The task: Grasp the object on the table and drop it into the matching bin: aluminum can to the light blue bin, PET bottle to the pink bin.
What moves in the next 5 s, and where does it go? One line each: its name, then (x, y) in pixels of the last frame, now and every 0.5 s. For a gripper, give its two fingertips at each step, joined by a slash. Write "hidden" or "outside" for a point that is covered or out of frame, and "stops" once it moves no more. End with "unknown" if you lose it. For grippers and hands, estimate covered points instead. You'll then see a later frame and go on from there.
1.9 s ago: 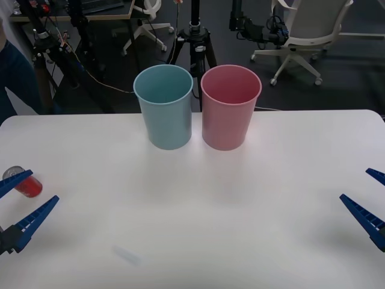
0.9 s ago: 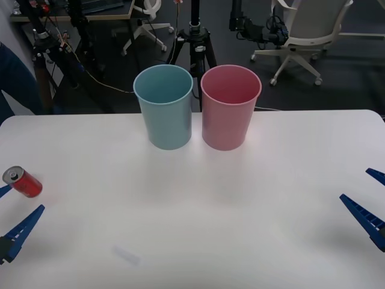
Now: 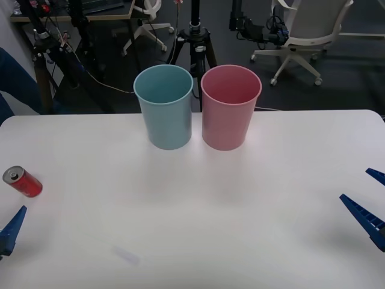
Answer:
red aluminum can: (23, 182) (23, 182) (23, 182) (23, 182) (23, 182) (23, 182) (24, 181) (25, 180) (27, 184) (42, 186) (51, 186)
robot's left gripper: (22, 209)/outside (23, 200)/outside (30, 190)/outside (30, 182)/outside (39, 177)/(4, 173) (44, 173)/(10, 170) (35, 170)/(20, 170) (30, 169)/(27, 169) (31, 171)/(29, 171) (51, 175)/(49, 174) (61, 174)/(59, 173)

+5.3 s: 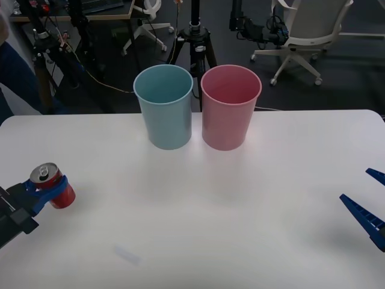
red aluminum can: (53, 185) (61, 158) (84, 116) (108, 74) (131, 43) (146, 38) (156, 43) (161, 46) hidden hidden hidden
robot's left gripper: (63, 173)/(61, 172) (73, 147)/(71, 146) (86, 111)/(84, 110) (116, 62)/(114, 60) (144, 29)/(143, 27) (157, 24)/(155, 23) (168, 33)/(166, 32) (176, 38)/(164, 32) (184, 40)/(156, 28) (182, 39)/(154, 27) (172, 39)/(145, 26)

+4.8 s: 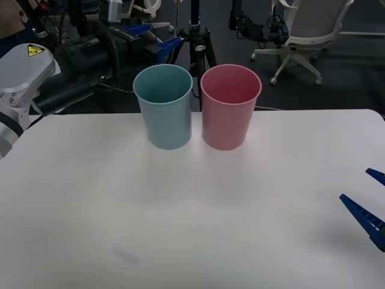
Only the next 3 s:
robot's left gripper: (178, 39)/(151, 26) (157, 44)/(131, 29) (125, 70)/(101, 48) (112, 94)/(87, 70) (96, 126)/(69, 99) (76, 153)/(48, 128) (51, 170)/(21, 146)

